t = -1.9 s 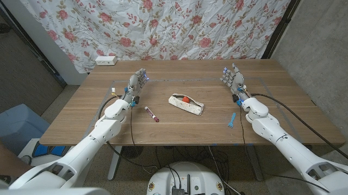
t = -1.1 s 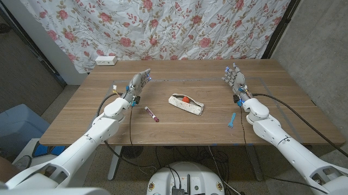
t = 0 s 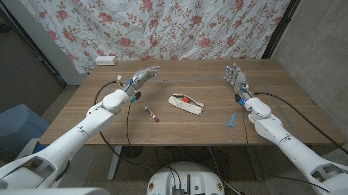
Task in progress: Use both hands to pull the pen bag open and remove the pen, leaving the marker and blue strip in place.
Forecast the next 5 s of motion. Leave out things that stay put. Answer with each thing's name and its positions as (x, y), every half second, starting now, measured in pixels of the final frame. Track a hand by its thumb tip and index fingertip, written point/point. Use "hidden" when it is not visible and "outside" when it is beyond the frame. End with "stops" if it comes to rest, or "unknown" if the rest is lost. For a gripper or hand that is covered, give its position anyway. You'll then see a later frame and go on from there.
left robot hand: (158, 71)/(159, 67) (161, 73)/(162, 69) (164, 76)/(165, 71) (166, 79)/(168, 74) (166, 81)/(170, 77) (169, 83)/(172, 79) (171, 84)/(174, 82) (172, 86)/(175, 84) (173, 88)/(176, 87) (173, 90)/(177, 89) (174, 92)/(178, 91)

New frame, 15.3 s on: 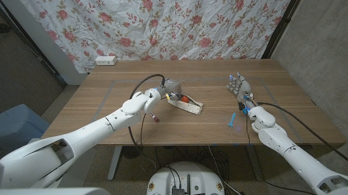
right robot hand: (238, 73)/(231, 75) (238, 73)/(231, 75) (238, 73)/(231, 75) (238, 72)/(231, 75) (238, 72)/(231, 75) (236, 70)/(229, 73) (234, 69)/(228, 72) (228, 69)/(223, 71) (222, 72)/(219, 71) (218, 75)/(215, 72) (212, 78)/(211, 73)

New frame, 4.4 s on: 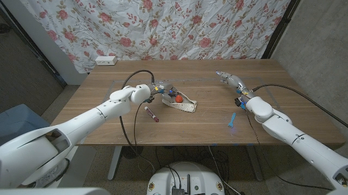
right robot hand: (220, 75)/(216, 72) (214, 77)/(211, 73) (208, 79)/(207, 75) (202, 82)/(202, 76) (197, 84)/(197, 78) (193, 87)/(192, 80) (189, 91)/(187, 82) (188, 95)/(185, 85) (189, 96)/(183, 87) (189, 98)/(183, 89) (188, 99)/(182, 90)

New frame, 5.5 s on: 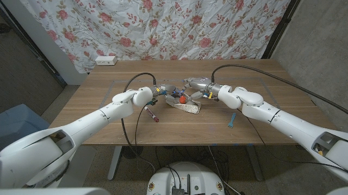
small orange ball: (183, 100) (183, 99) (183, 99) (183, 99) (183, 99) (183, 99) (184, 100) (184, 100) (184, 98) (185, 95) (185, 92)

